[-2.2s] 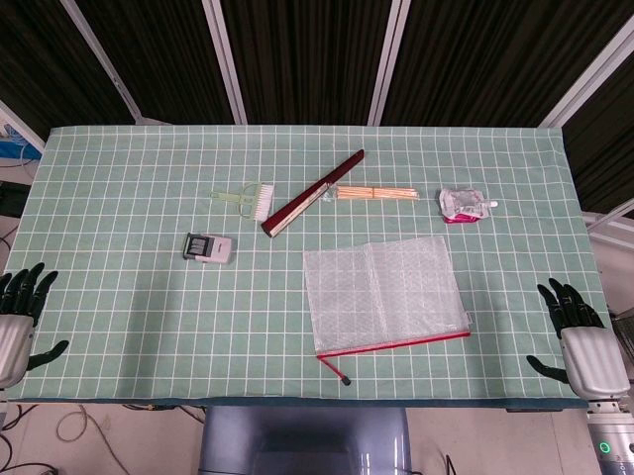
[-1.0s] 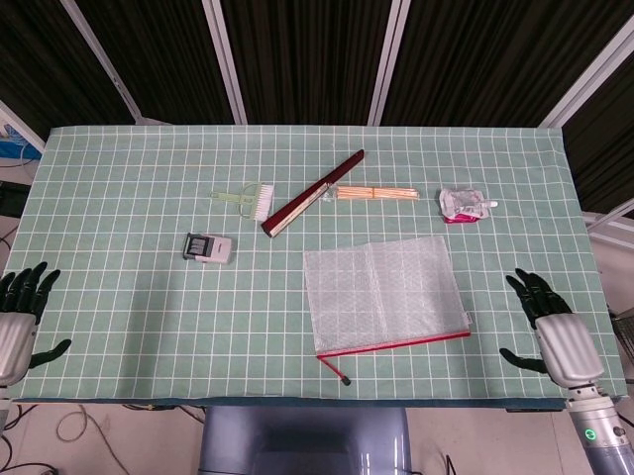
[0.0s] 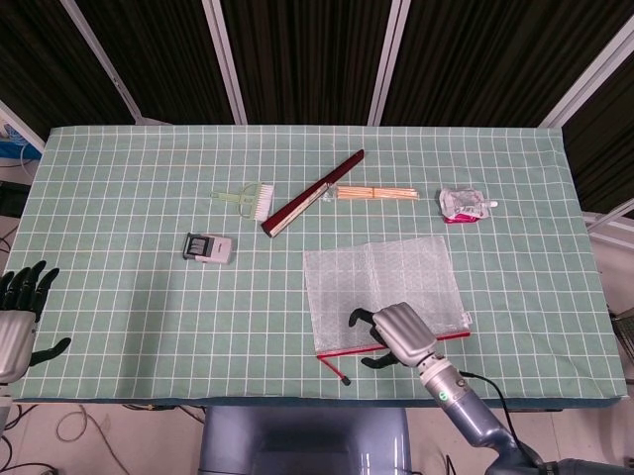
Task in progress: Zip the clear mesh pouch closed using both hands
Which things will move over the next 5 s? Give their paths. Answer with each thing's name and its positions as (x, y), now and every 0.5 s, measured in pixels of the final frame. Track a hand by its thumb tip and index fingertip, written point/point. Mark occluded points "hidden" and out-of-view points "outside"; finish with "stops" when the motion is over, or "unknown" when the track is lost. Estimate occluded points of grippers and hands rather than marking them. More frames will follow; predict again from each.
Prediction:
clear mesh pouch with red zipper: (384, 295) (384, 295) (384, 295) (384, 295) (384, 295) (384, 295) (384, 295) (384, 295) (384, 294) (384, 287) (382, 279)
left robot hand: (69, 339)/(58, 269) (71, 339)/(60, 269) (72, 339)/(60, 269) (72, 339)/(60, 268) (72, 339)/(60, 269) (72, 339)/(60, 269) (72, 339)/(60, 269) (72, 340)/(60, 269) (72, 340)/(60, 269) (87, 326)/(78, 255) (132, 292)/(138, 229)
right robot hand: (362, 360)/(351, 325) (342, 368)/(337, 345) (337, 374)/(334, 355) (335, 378)/(333, 363) (331, 378)/(330, 363) (334, 374)/(333, 361) (337, 372)/(336, 364) (338, 368)/(337, 363) (337, 354)/(336, 349) (327, 326)/(326, 320) (315, 296)/(314, 290)

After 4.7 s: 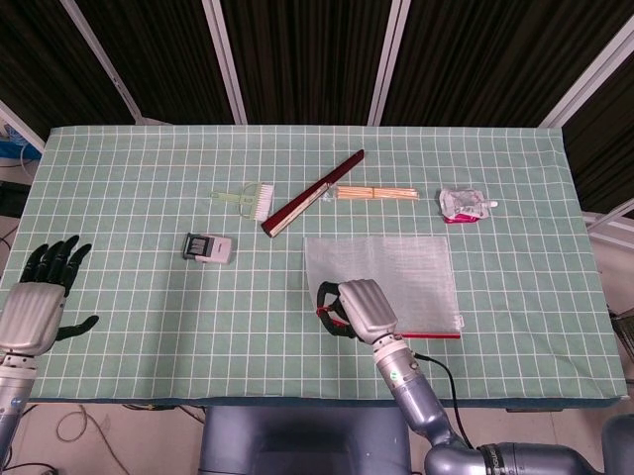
clear mesh pouch with red zipper: (384, 283) (380, 278) (372, 280) (371, 280) (371, 280) (372, 280) (372, 280) (373, 280) (371, 278) (367, 276) (360, 270)
left robot hand: (97, 318)/(90, 245) (157, 282)/(168, 224) (225, 273)/(243, 225) (267, 282)/(286, 249) (293, 288)/(305, 267) (305, 287)/(312, 273) (309, 285)/(313, 275) (310, 278)/(314, 271) (313, 268)/(316, 263) (315, 258)/(318, 253) (319, 248)/(322, 242)
right robot hand: (321, 313)/(320, 307) (312, 290)/(311, 284) (307, 287)/(306, 280) (305, 286)/(304, 279) (308, 284)/(307, 278) (310, 284)/(309, 278) (314, 284)/(313, 278) (322, 280)/(321, 274) (341, 280)/(340, 274) (348, 283)/(347, 276) (353, 281)/(352, 274)

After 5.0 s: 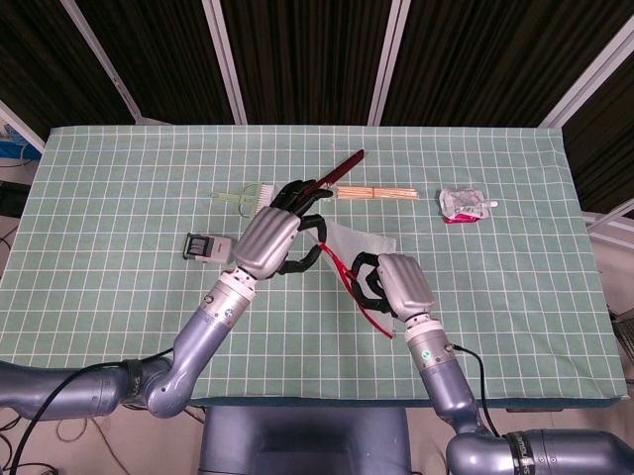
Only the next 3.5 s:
clear mesh pouch with red zipper: (360, 269) (350, 250) (336, 234) (323, 228) (313, 239) (302, 258) (306, 261) (306, 261)
left robot hand: (319, 247)/(322, 241) (289, 226)/(292, 220) (255, 211)/(258, 205) (230, 208)/(233, 202) (228, 220)/(231, 194) (219, 237)/(220, 180) (151, 275)/(150, 214) (50, 333)/(30, 262)
right robot hand: (354, 281)/(353, 274) (388, 264)/(388, 257) (425, 246)/(426, 239) (449, 234)/(451, 228) (451, 237)/(457, 214) (444, 254)/(472, 184) (456, 281)/(477, 208) (517, 329)/(533, 255)

